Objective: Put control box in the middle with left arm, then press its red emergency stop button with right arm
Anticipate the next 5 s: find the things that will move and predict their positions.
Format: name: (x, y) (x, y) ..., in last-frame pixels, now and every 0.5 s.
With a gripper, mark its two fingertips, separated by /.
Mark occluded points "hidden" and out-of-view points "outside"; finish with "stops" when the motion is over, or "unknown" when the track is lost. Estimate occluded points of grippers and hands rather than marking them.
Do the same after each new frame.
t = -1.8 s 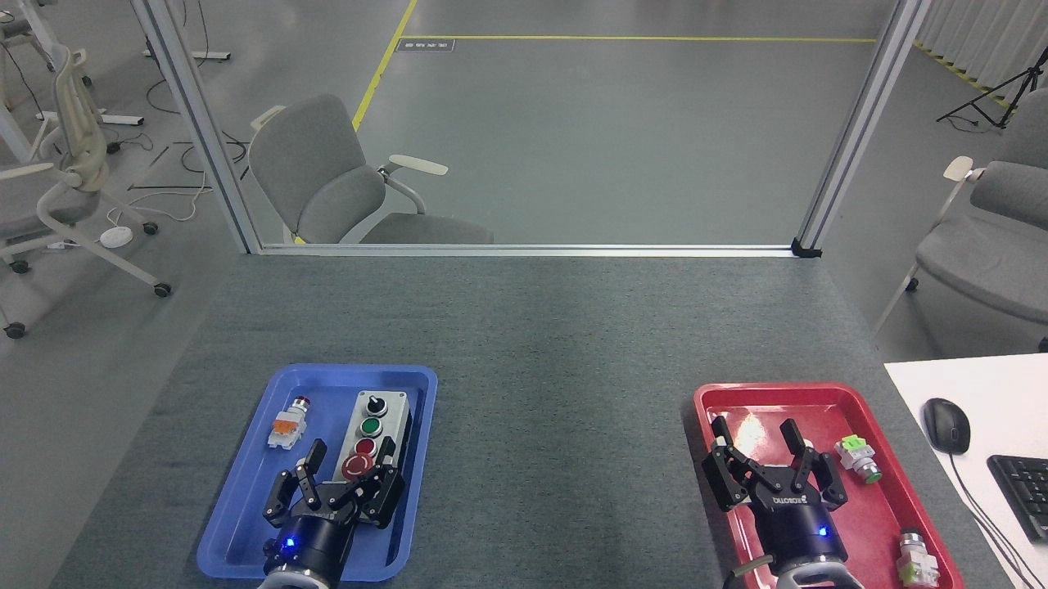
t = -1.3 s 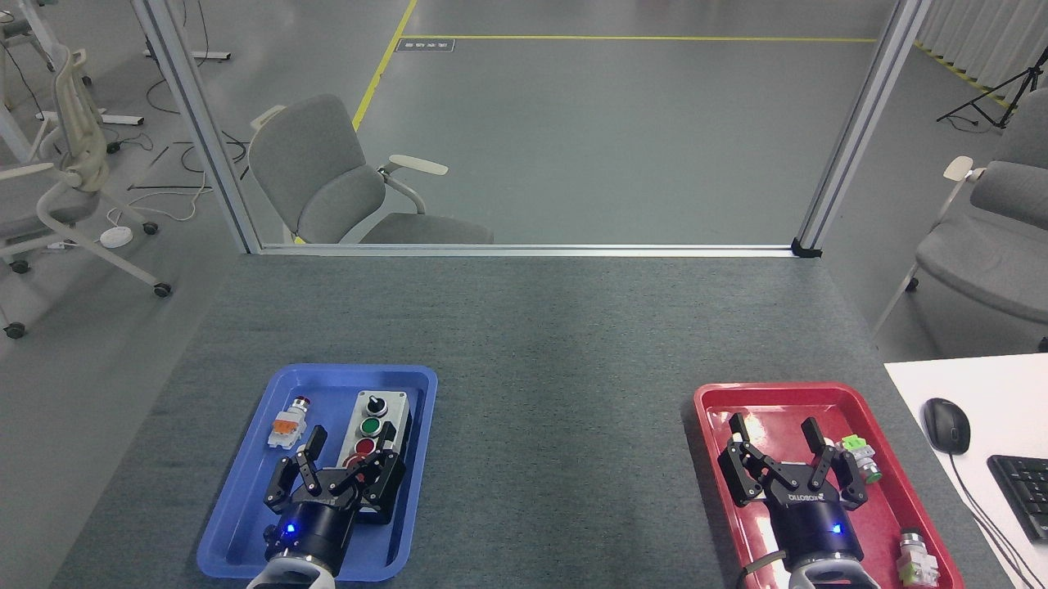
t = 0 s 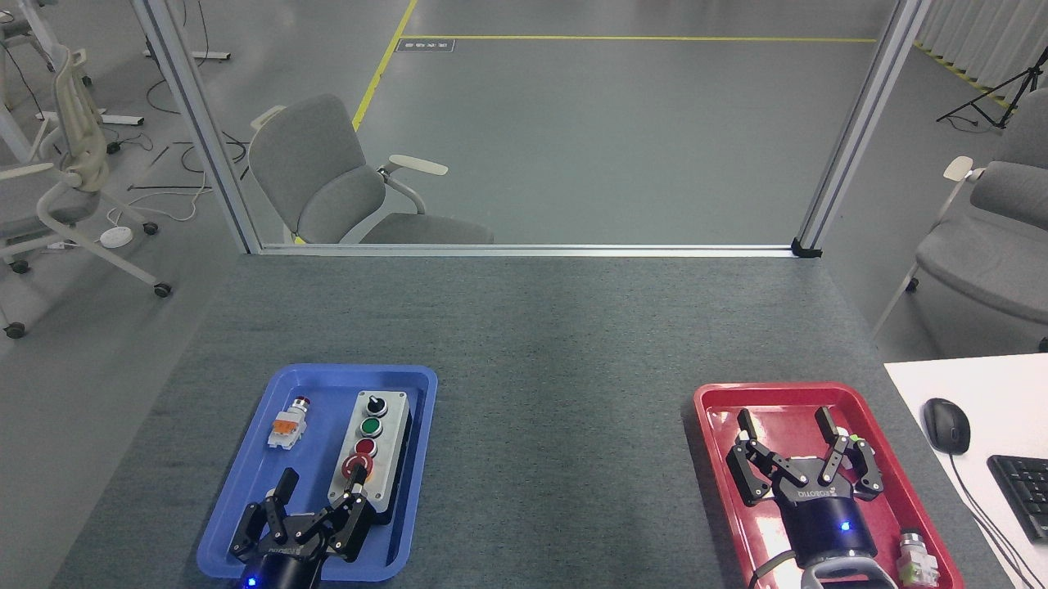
grey control box with buttons: (372, 453) (372, 453) (369, 445) (367, 444) (367, 443) (367, 443) (369, 443) (375, 437) (382, 419) (431, 395) (561, 427)
robot's left gripper: (293, 470)/(354, 464) (352, 486)/(414, 493) (350, 468)/(410, 470) (317, 475)/(379, 475) (317, 470)/(378, 469) (323, 467)/(382, 464) (332, 474)/(390, 470) (362, 457)/(375, 457) (372, 426)/(372, 426) (432, 418)/(432, 418) (555, 437)/(555, 437)
robot's right gripper: (815, 411)/(744, 415) (824, 438)/(754, 442) (798, 450)/(730, 450) (781, 446)/(715, 448) (772, 443)/(706, 445) (756, 444)/(691, 447) (751, 444)/(686, 448) stops

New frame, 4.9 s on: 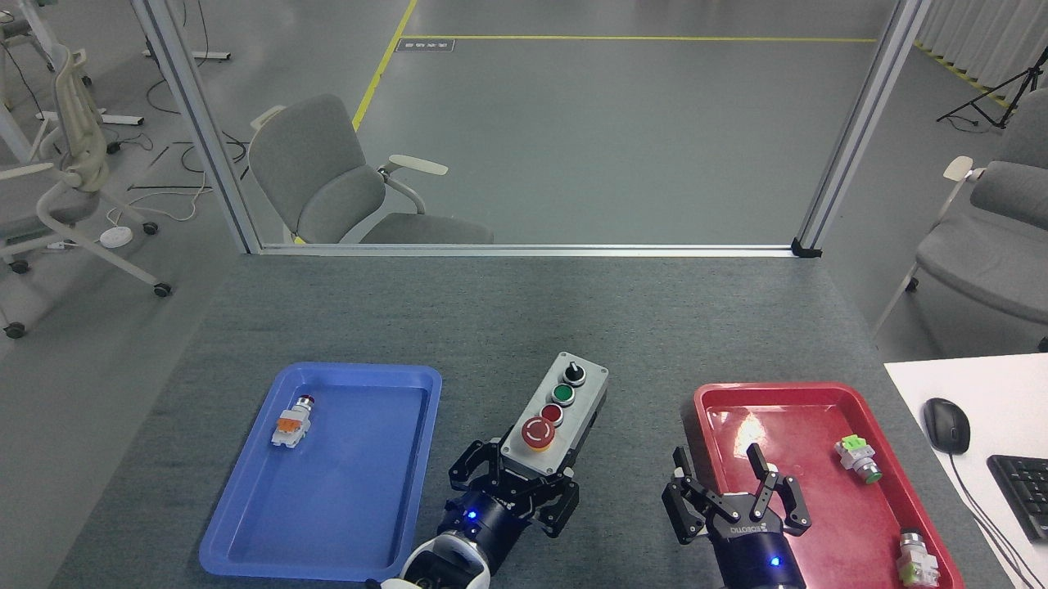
grey control box with buttons: (557, 419) (571, 447) (577, 452) (580, 448) (582, 454) (582, 462) stops
robot's left gripper: (545, 434)/(545, 434) (558, 458)/(558, 458) (567, 467)/(570, 468) (545, 456)/(590, 474) (543, 449)/(599, 472) (548, 455)/(607, 479) (454, 460)/(511, 485) (292, 418)/(351, 418) (282, 421)/(342, 418) (289, 418)/(348, 415) (291, 412)/(351, 410)
robot's right gripper: (745, 447)/(679, 451) (747, 447)/(681, 450) (746, 447)/(681, 451) (745, 450)/(679, 454) (736, 450)/(673, 454) (706, 444)/(668, 446) (635, 451)/(635, 451) (591, 451)/(591, 451) (574, 469)/(574, 469) (570, 474)/(570, 474) (632, 424)/(578, 433)

